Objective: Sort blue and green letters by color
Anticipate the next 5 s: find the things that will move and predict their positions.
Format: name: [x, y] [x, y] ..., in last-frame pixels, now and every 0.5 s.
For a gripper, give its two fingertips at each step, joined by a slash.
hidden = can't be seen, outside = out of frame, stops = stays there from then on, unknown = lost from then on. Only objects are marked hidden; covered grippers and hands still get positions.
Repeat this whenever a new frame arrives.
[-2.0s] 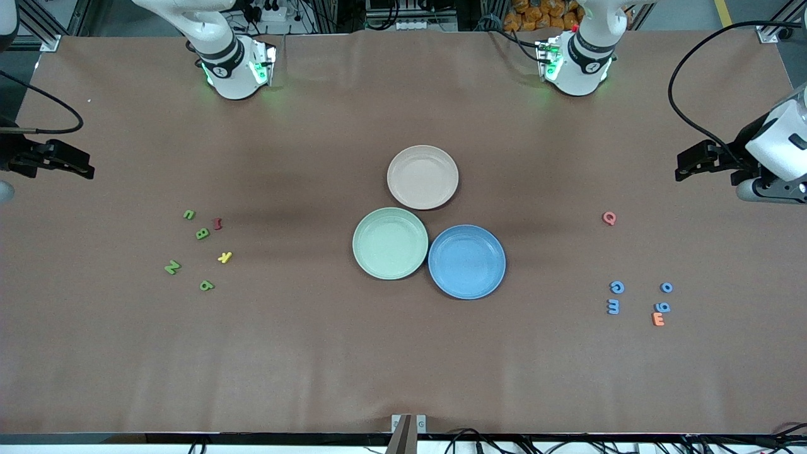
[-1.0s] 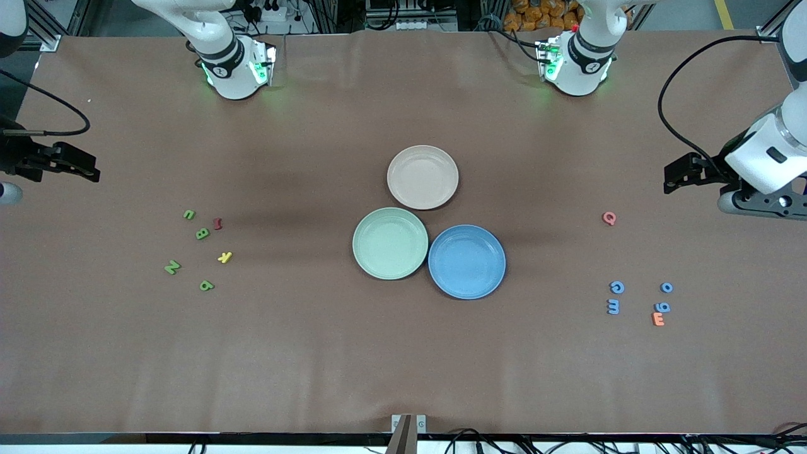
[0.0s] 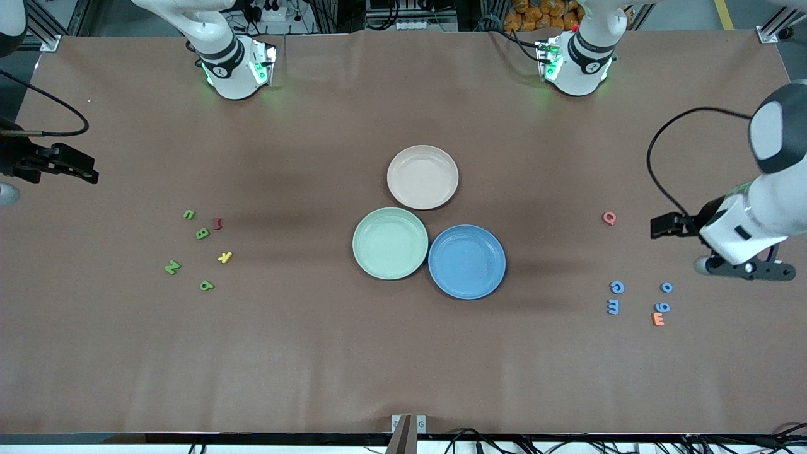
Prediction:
round blue letter G: [617, 288] [617, 288] [617, 288] [617, 288] [617, 288] [617, 288] [618, 289] [613, 293] [569, 282] [502, 260] [471, 251]
robot's left gripper: [653, 236]/[699, 240] [636, 263]/[674, 264] [615, 272]/[649, 272] [608, 278]/[641, 279] [604, 280]/[637, 281] [607, 284]/[628, 285] [612, 286]/[624, 286] [606, 290]/[618, 290] [563, 278]/[575, 277] [504, 258]/[516, 256] [474, 247]/[486, 244]
robot's right gripper: [42, 178]/[95, 179] [40, 189]/[93, 189] [66, 235]/[110, 238] [86, 254]/[124, 260] [119, 261]/[152, 267] [136, 268]/[167, 274] [155, 261]/[184, 266] [157, 259]/[186, 264] [161, 260]/[184, 265] [168, 264]/[178, 266] [167, 265]/[178, 267]

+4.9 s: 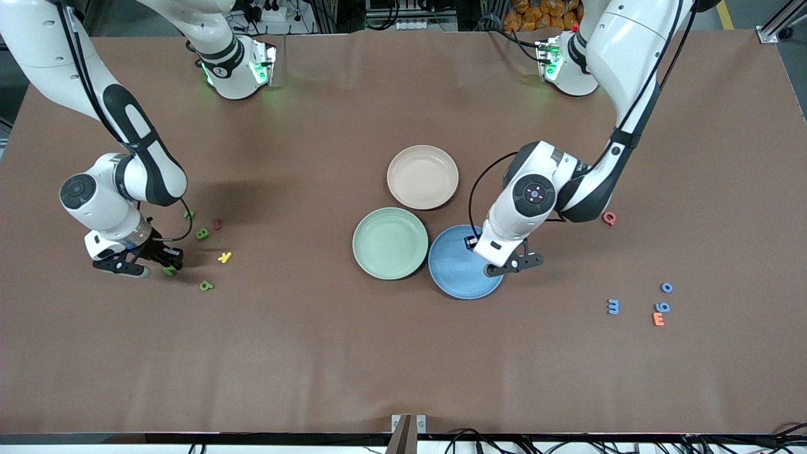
green letter N: [170, 269] [163, 262] [245, 264] [319, 253] [371, 246] [378, 246] stops
round blue letter G: [474, 251] [456, 251] [458, 260] stops
robot's left gripper: [478, 248]/[490, 245] [460, 247]/[473, 242] [468, 260]/[501, 252] [521, 276]/[556, 272] [577, 283]/[613, 287] [593, 280]/[628, 289] [605, 288]/[640, 297] [603, 294]/[637, 304] [601, 294]/[635, 304] [599, 298]/[628, 305] [609, 303]/[619, 306]
robot's right gripper: [168, 264]/[178, 266] [162, 258]/[172, 260] [245, 259]/[255, 263] [325, 246]/[334, 252] [373, 241]/[382, 247] [363, 236]/[386, 252] [285, 260]/[313, 278] [208, 266]/[236, 282] [184, 276]/[212, 291] stops

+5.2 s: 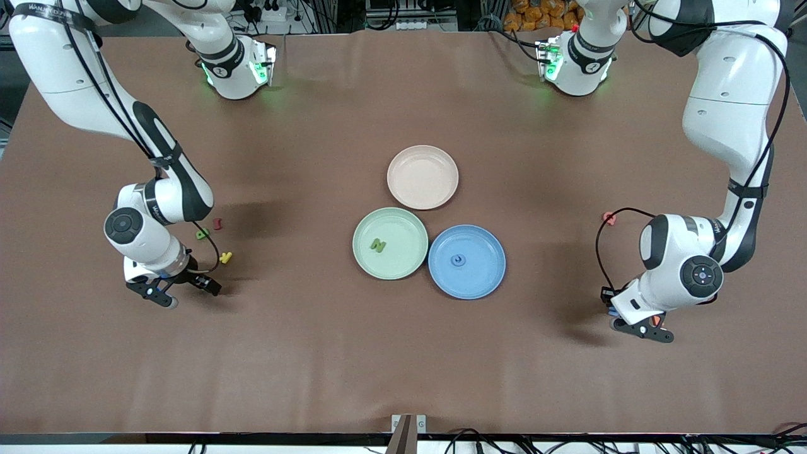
blue letter m: [613, 309] [604, 310] hidden hidden hidden [473, 261] stops
robot's left gripper: [609, 304]/[619, 307] [599, 305]/[609, 307] [554, 290]/[564, 290] [503, 266]/[513, 263] [468, 252]/[477, 249] [468, 256]/[490, 251] [506, 266]/[540, 262] [583, 274]/[618, 276] [620, 272]/[656, 281] [644, 271]/[679, 284] [647, 272]/[682, 284]
robot's right gripper: [189, 280]/[215, 292] [190, 279]/[215, 292] [199, 285]/[211, 291] [196, 283]/[207, 289] [200, 280]/[211, 286] [277, 272]/[286, 280] [349, 246]/[358, 254] [382, 234]/[394, 247] [329, 247]/[355, 266] [247, 244]/[274, 260] [190, 229]/[220, 241]

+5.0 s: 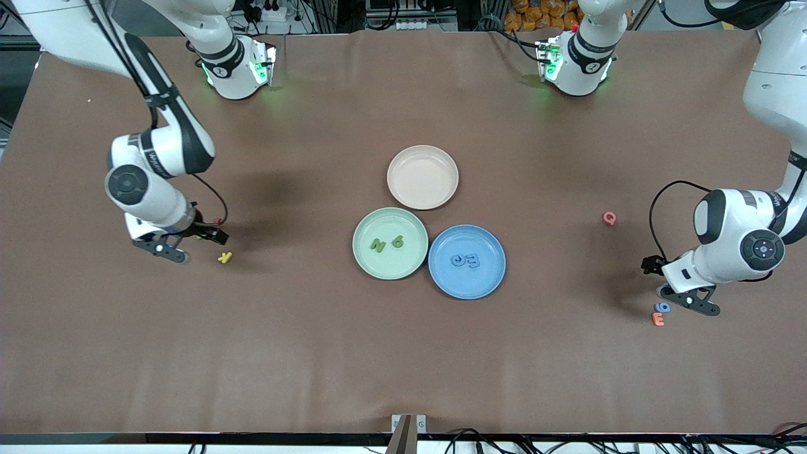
green letter B: hidden hidden [202, 233] [202, 233] [202, 233] [202, 233] [200, 234] [204, 236] [249, 238] [326, 230] [377, 226]
small blue letter o: hidden [666, 288] [666, 288] [667, 288] [668, 292] [645, 298] hidden hidden hidden hidden [488, 259]
robot's left gripper: [647, 272]/[682, 284] [655, 276]/[689, 288] [653, 278]/[687, 289] [662, 284]/[679, 290] [665, 287]/[675, 290] [641, 294]/[652, 297] [574, 279]/[585, 279] [509, 261]/[519, 259] [480, 249]/[490, 246] [475, 252]/[500, 245] [518, 271]/[552, 268]
robot's right gripper: [190, 229]/[220, 241] [178, 230]/[207, 240] [185, 225]/[213, 235] [181, 225]/[209, 233] [184, 227]/[211, 235] [187, 229]/[208, 235] [192, 233]/[203, 236] [190, 235]/[201, 239] [246, 238]/[257, 243] [325, 225]/[335, 231] [375, 223]/[384, 231]

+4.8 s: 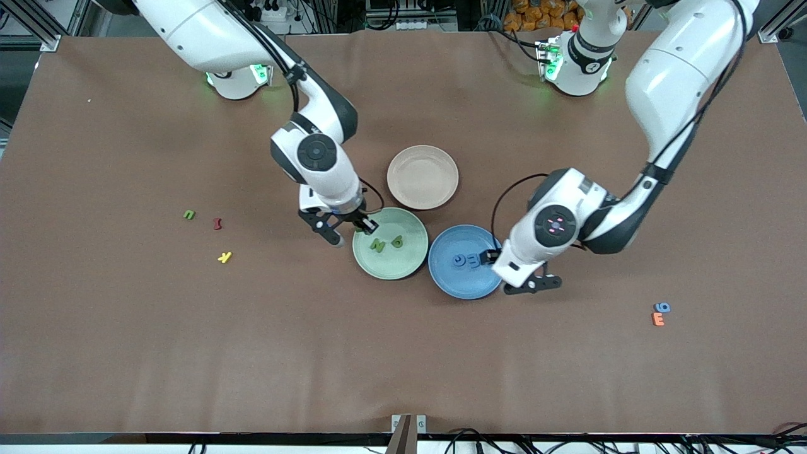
green letter B: [367, 227] [391, 226] stops
robot's left gripper: [490, 261]/[525, 256] [560, 279]/[595, 281] [622, 278]/[657, 289] [644, 285]/[680, 298] [646, 291]/[681, 304] [644, 296]/[678, 310] [642, 297]/[676, 312] [652, 305]/[667, 311] [653, 306]/[668, 312] [642, 304]/[658, 309] [588, 292]/[604, 293]
robot's right gripper: [358, 223]/[368, 231] [375, 221]/[390, 234] [332, 228]/[358, 248] [238, 226]/[267, 240] [171, 213]/[204, 221] [166, 206]/[197, 211] [163, 203]/[195, 207] [163, 206]/[191, 211] [177, 210]/[205, 214] stops

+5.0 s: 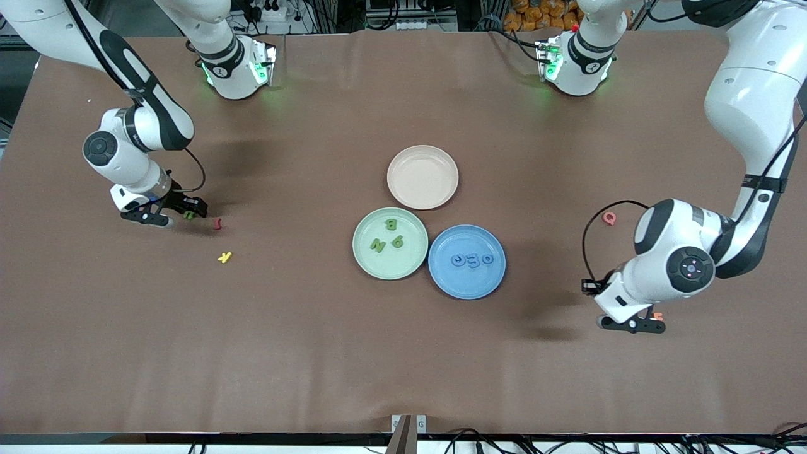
small green letter u: [189, 214] [187, 214] [184, 213] [183, 219] [220, 227] [293, 225] [348, 226] [367, 236] [378, 242] stops
robot's left gripper: [588, 292]/[604, 293] [525, 272]/[540, 268] [478, 251]/[492, 247] [473, 254]/[499, 248] [494, 265]/[528, 259] [507, 267]/[542, 262] [534, 260]/[570, 261] [584, 238]/[622, 245] [646, 204]/[689, 213] [696, 173]/[750, 181] [704, 154]/[761, 159]
robot's right gripper: [182, 211]/[203, 214] [184, 212]/[198, 215] [186, 213]/[194, 215] [182, 217]/[190, 219] [218, 227]/[225, 230] [297, 222]/[304, 226] [352, 223]/[360, 228] [377, 231]/[385, 239] [357, 231]/[381, 252] [269, 264]/[298, 281] [160, 282]/[194, 291]

